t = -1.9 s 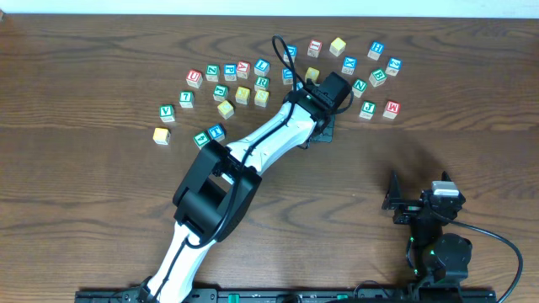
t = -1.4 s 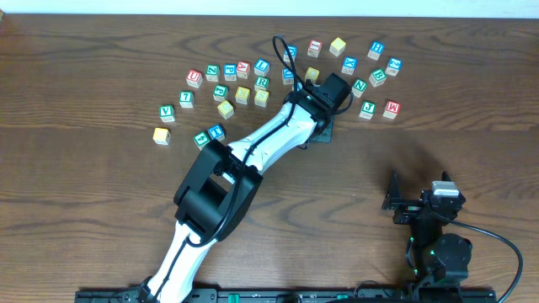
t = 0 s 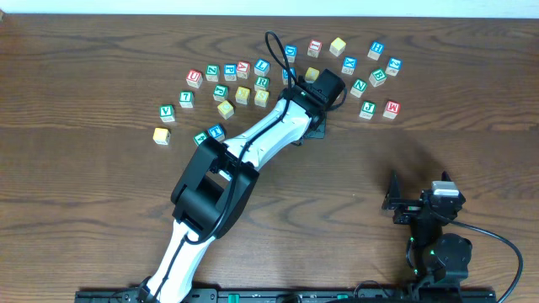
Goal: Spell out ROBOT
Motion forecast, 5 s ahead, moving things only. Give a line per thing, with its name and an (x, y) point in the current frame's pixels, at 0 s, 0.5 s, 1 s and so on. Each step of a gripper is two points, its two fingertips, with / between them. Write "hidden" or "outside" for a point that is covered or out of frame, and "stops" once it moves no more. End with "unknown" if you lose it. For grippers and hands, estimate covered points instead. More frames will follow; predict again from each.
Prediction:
robot's left gripper: (300, 125)/(301, 125) (299, 126)/(300, 126) (301, 124)/(302, 124) (298, 107)/(307, 108) (244, 79)/(274, 79) (221, 80)/(259, 78) (218, 86)/(257, 84) (210, 83)/(249, 83) (196, 75)/(236, 74) (179, 76)/(220, 73) (178, 76)/(220, 73)
robot's right gripper: (393, 171)/(440, 172) (393, 171)/(440, 172) (393, 171)/(440, 172) (393, 171)/(440, 172) (393, 171)/(440, 172) (393, 171)/(440, 172) (394, 171)/(441, 172) (390, 170)/(437, 168) (396, 141)/(447, 137) (392, 103)/(441, 96) (375, 86)/(417, 78)

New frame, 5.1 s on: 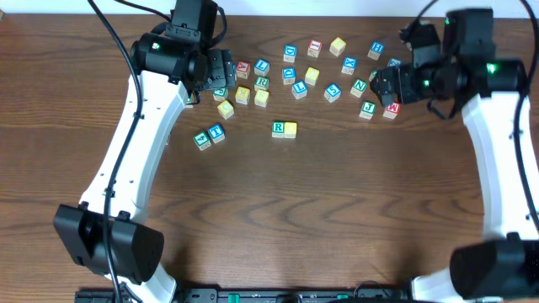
robot's left gripper: (178, 76)/(220, 73) (178, 78)/(220, 76) (197, 96)/(233, 86) (195, 97)/(236, 85) (195, 94)/(236, 84) (150, 95)/(192, 82) (145, 95)/(186, 81) stops
robot's right gripper: (371, 84)/(413, 75) (350, 74)/(387, 56) (351, 69)/(384, 59) (355, 73)/(395, 69) (354, 71)/(391, 70) (361, 55)/(397, 59) (372, 47)/(400, 62) (376, 56)/(393, 71) (372, 65)/(385, 77) (373, 75)/(384, 84) (373, 75)/(384, 81)

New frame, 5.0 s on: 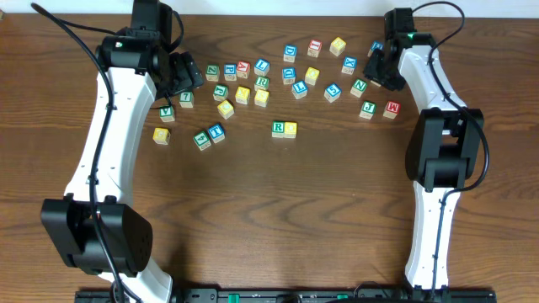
green B block: (377, 77) (377, 77) (378, 77) (379, 75) (373, 71) (332, 113) (319, 125) (313, 128) stops
robot's right gripper: (373, 75)/(384, 81) (373, 74)/(385, 78) (375, 75)/(385, 79) (378, 73)/(386, 75) (367, 71)/(376, 73) (322, 119)/(330, 119) (310, 127)/(318, 127) (309, 131)/(317, 131) (305, 128)/(314, 129) (305, 128)/(316, 128) (310, 109)/(325, 111)

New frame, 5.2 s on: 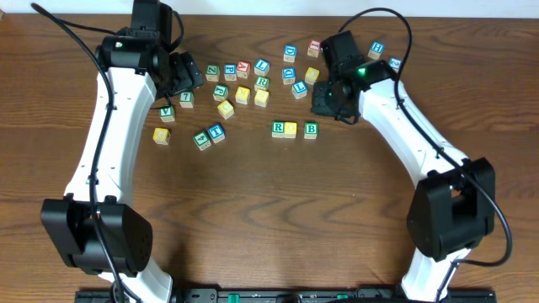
robot's right gripper: (322, 108)/(331, 109) (328, 130)/(328, 130) (322, 130)/(322, 130) (315, 131)/(315, 131) (310, 131)/(310, 131) (310, 129)/(315, 130) (322, 76)/(333, 76) (339, 49)/(356, 49) (357, 41)/(376, 42) (352, 37)/(372, 38) (352, 35)/(371, 36)

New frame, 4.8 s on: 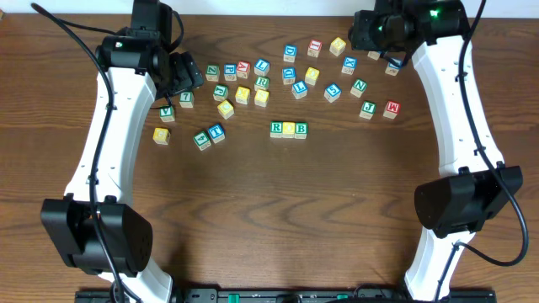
robot's right gripper: (350, 35)/(370, 36) (357, 32)/(376, 36) (352, 26)/(369, 32) (318, 29)/(335, 33) (305, 52)/(322, 56) (302, 62)/(321, 67) (305, 68)/(321, 71) (307, 72)/(318, 75) (308, 74)/(318, 76) (311, 70)/(321, 70) (310, 62)/(326, 61)

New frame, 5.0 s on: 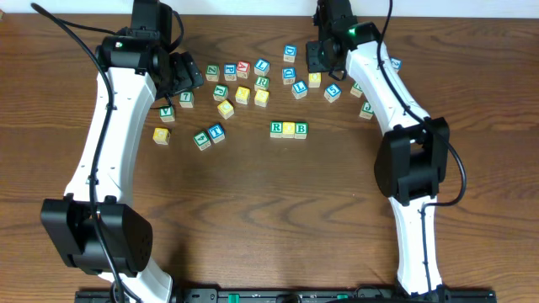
yellow O block: (314, 79) (314, 79) (314, 79) (316, 79) (317, 79) hidden hidden hidden (318, 122) (317, 130) (316, 130)
robot's right gripper: (310, 62)/(326, 61) (310, 71)/(325, 71) (310, 70)/(324, 71) (312, 74)/(322, 74) (312, 77)/(323, 77) (313, 78)/(321, 78) (316, 71)/(324, 72) (330, 87)/(339, 87) (313, 121)/(321, 121) (312, 130)/(319, 130) (310, 128)/(320, 128)

